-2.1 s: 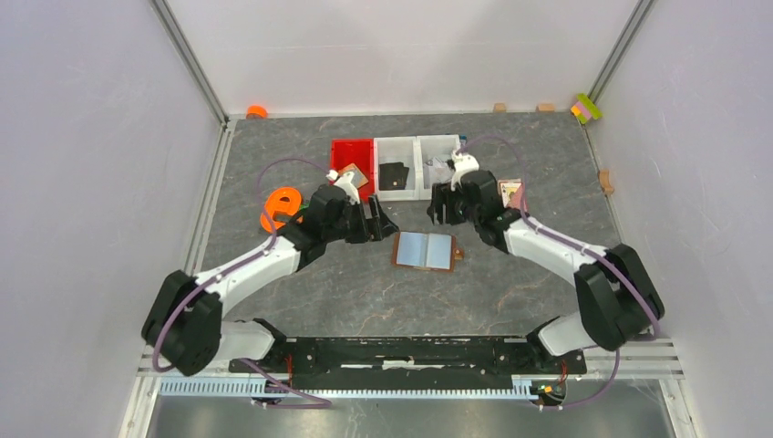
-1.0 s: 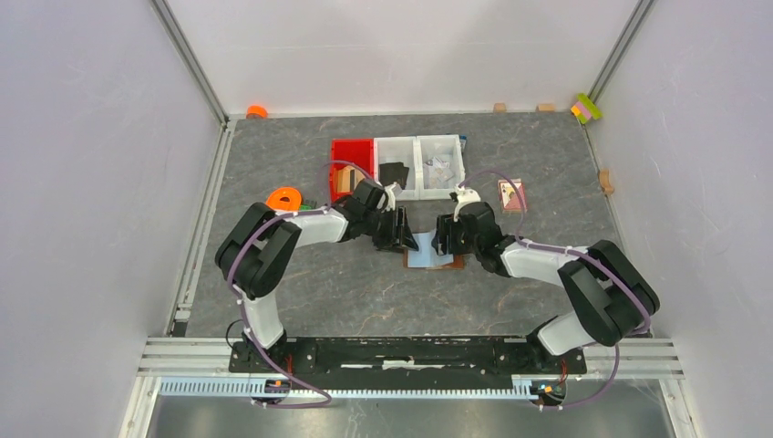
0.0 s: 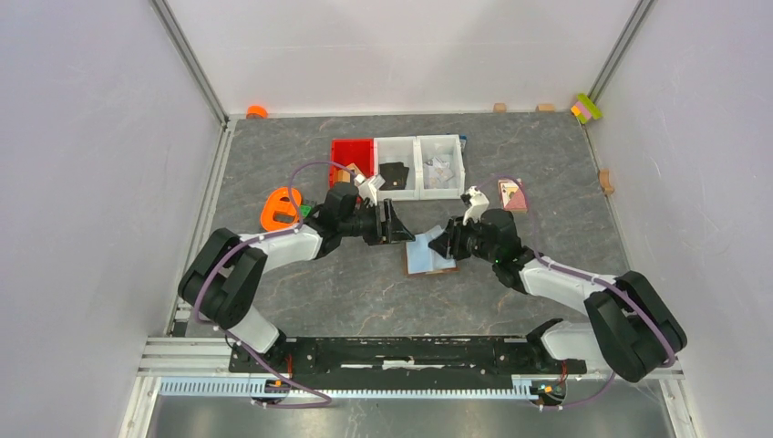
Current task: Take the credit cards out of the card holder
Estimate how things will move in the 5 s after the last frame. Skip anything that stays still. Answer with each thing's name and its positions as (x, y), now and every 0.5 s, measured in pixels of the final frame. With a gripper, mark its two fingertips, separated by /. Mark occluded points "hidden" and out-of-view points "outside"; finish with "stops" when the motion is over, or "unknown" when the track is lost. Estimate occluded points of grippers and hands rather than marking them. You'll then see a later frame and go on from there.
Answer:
robot's left gripper: (401, 240)/(414, 238) (408, 246)/(418, 243) (415, 244)/(415, 244) (402, 247)/(402, 247) (399, 248)/(399, 248) (396, 249)/(397, 249) (396, 249)/(398, 249) (400, 247)/(403, 247) (407, 245)/(409, 245) stops
robot's right gripper: (431, 243)/(439, 241) (435, 239)/(441, 238) (437, 239)/(454, 237) (440, 241)/(457, 236) (430, 243)/(433, 241) (440, 245)/(450, 241) (431, 235)/(434, 234) (419, 243)/(419, 243) (415, 250)/(415, 250) (415, 258)/(428, 251) (404, 267)/(424, 256)

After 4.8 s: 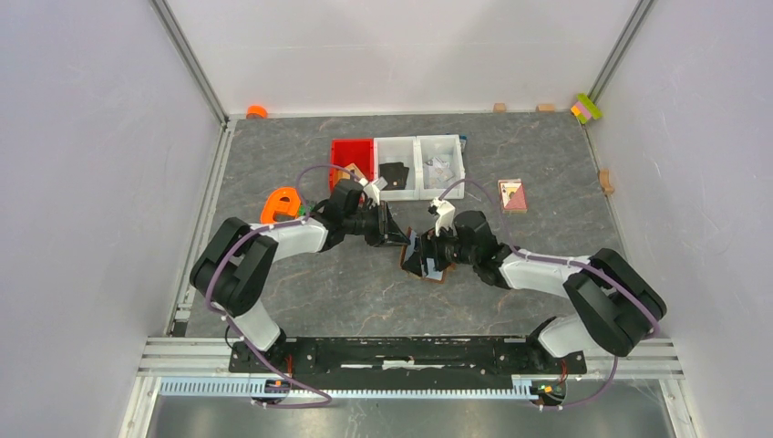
robot's left gripper: (408, 243)/(409, 242) (409, 244)/(411, 244) (409, 244)/(410, 243) (405, 242)/(406, 241) (399, 239)/(401, 239) (396, 243)/(399, 241) (379, 236)/(384, 235) (398, 256)/(401, 256) (414, 254)/(417, 254) (428, 262)/(431, 262) (432, 260)/(436, 261)
robot's right gripper: (404, 265)/(422, 253) (403, 262)/(421, 256) (414, 260)/(423, 258) (416, 253)/(433, 248) (422, 249)/(440, 243) (437, 239)/(466, 233) (451, 245)/(477, 238) (452, 252)/(470, 246) (462, 250)/(468, 248) (455, 251)/(455, 251) (451, 253)/(451, 253)

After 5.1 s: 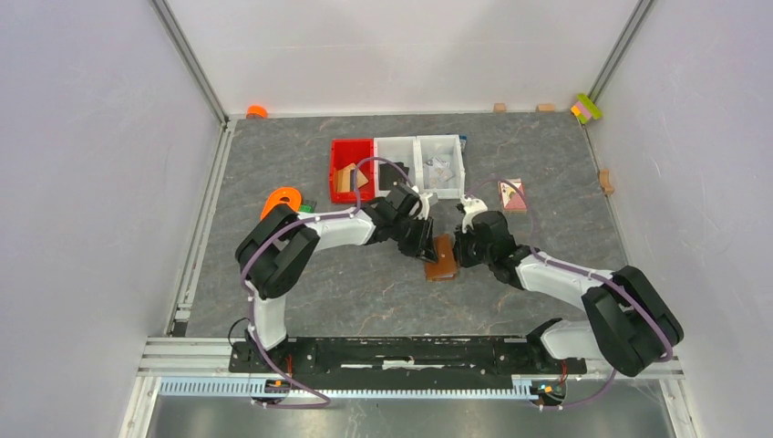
robot's left gripper: (433, 261)/(436, 261) (433, 261)/(437, 261) (425, 264)/(427, 264) (426, 256)/(426, 256) (423, 257)/(423, 257) (359, 218)/(386, 223) (305, 216)/(339, 221) (280, 222)/(312, 223) (280, 215)/(311, 216) stops
robot's right gripper: (452, 252)/(452, 252) (469, 241)/(470, 241) (444, 249)/(444, 249) (433, 264)/(433, 264) (433, 263)/(433, 263) (456, 237)/(476, 228) (490, 222)/(526, 216) (512, 217)/(548, 217) (525, 220)/(559, 223) (526, 213)/(562, 217) (527, 211)/(563, 215)

